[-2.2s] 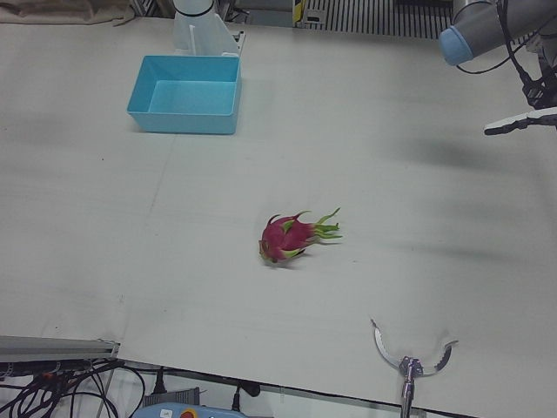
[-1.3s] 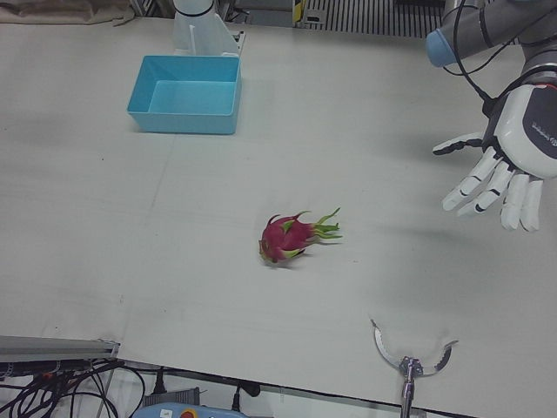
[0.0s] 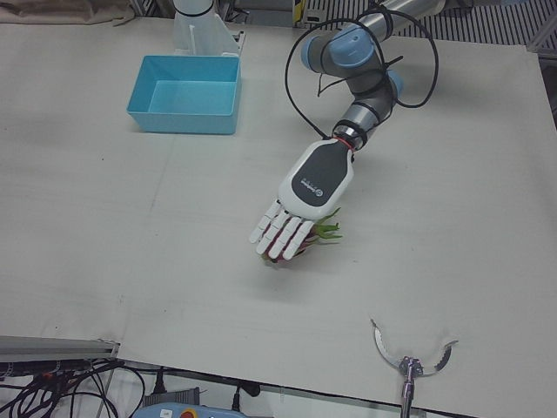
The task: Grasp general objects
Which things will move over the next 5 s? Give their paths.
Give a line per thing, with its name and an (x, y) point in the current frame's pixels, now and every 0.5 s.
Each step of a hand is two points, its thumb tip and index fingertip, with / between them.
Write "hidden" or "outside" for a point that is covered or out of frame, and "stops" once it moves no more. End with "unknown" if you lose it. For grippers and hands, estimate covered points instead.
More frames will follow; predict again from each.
pink dragon fruit: (292, 238) (292, 238) (292, 238) (292, 238) (291, 237) (290, 236) (289, 236) (290, 237) (291, 231) (293, 223) (278, 211)
right white robot hand: (286, 218)/(252, 240) (281, 212)/(243, 243) (298, 216)/(261, 256) (300, 216)/(260, 259) (294, 216)/(252, 258) (287, 217)/(244, 257) (284, 217)/(242, 258) (287, 218)/(246, 261) (286, 215)/(253, 257) (285, 211)/(261, 251) (268, 202)/(246, 241)

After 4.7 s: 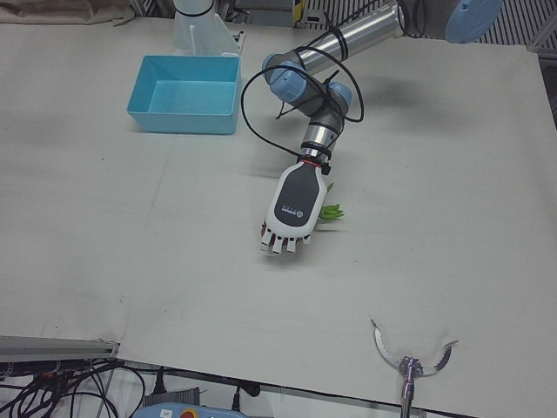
pink dragon fruit: (294, 219) (266, 205) (238, 191) (187, 164) (168, 142) (162, 122) (157, 102) (159, 90) (169, 93) (179, 97) (188, 100)
right white robot hand: (285, 209)/(265, 248) (255, 197)/(232, 235) (225, 184)/(200, 221) (175, 160)/(145, 188) (157, 139)/(128, 162) (152, 118)/(126, 138) (147, 98)/(125, 115) (148, 85)/(127, 104) (141, 86)/(117, 102) (134, 87)/(107, 101) (127, 88)/(97, 99)

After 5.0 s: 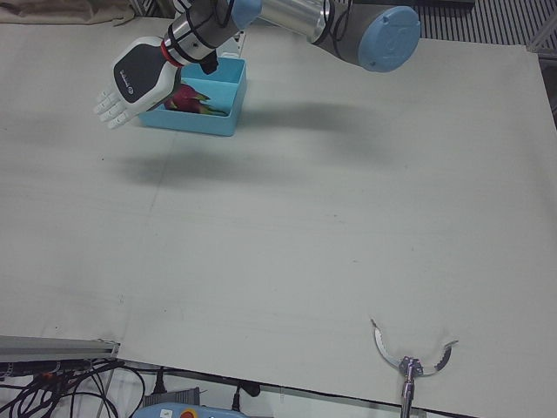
pink dragon fruit: (189, 100) (189, 100) (189, 100) (189, 100) (189, 100) (189, 100) (189, 100) (190, 100) (191, 99) (194, 94) (226, 146)
metal reacher tool with green handle: (411, 368) (411, 368) (411, 368) (399, 363) (311, 326) (223, 288) (156, 250) (148, 215) (147, 189) (171, 198) (215, 241)
right white robot hand: (127, 88)/(97, 99) (149, 121)/(111, 152) (171, 154)/(126, 205) (198, 185)/(149, 254) (253, 201)/(228, 275) (308, 218)/(307, 296) (349, 229)/(367, 312) (351, 227)/(371, 312) (352, 225)/(374, 312) stops
human hand on the left: outside outside outside outside outside outside outside outside (124, 245)/(150, 233) (152, 246)/(172, 238) outside

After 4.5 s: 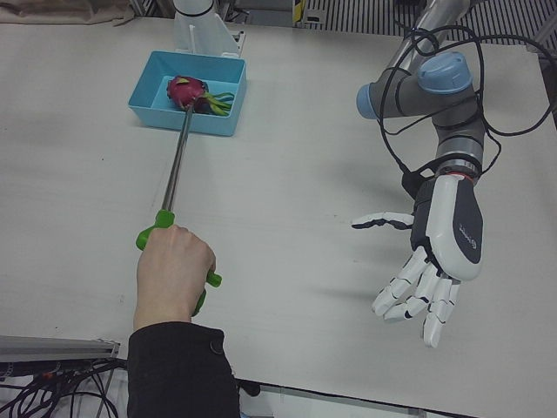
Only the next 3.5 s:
pink dragon fruit: (194, 94) (227, 148) (260, 201) (279, 229) (271, 205) stops
metal reacher tool with green handle: (171, 199) (216, 242) (260, 285) (299, 312) (329, 309) hidden hidden hidden
right white robot hand: (352, 225)/(374, 312) (353, 225)/(375, 312) (353, 225)/(376, 313) (353, 225)/(376, 312) (353, 228)/(372, 308) (363, 218)/(387, 300) (374, 207)/(404, 292) (385, 196)/(420, 284)

